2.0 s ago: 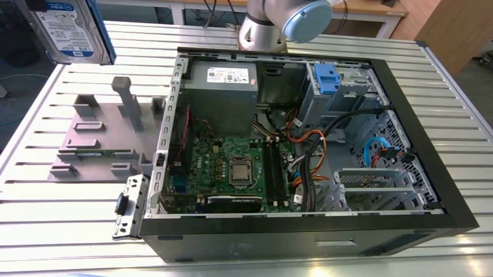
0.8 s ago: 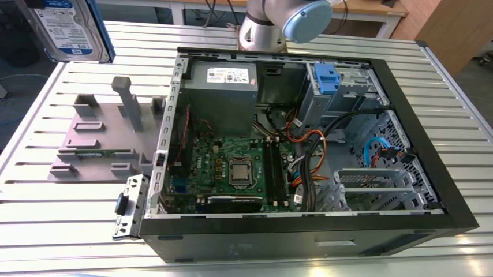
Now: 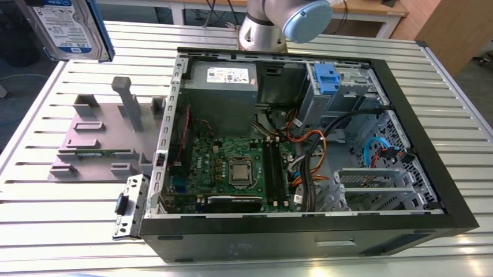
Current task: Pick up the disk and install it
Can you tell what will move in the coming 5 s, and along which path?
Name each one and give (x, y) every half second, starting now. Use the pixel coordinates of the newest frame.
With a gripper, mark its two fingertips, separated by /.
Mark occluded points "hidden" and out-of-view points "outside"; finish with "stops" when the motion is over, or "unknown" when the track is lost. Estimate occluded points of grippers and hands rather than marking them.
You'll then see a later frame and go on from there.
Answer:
gripper: outside/(37, 5) outside/(37, 4) outside/(36, 3) outside/(36, 1) outside/(35, 1) outside outside outside stops

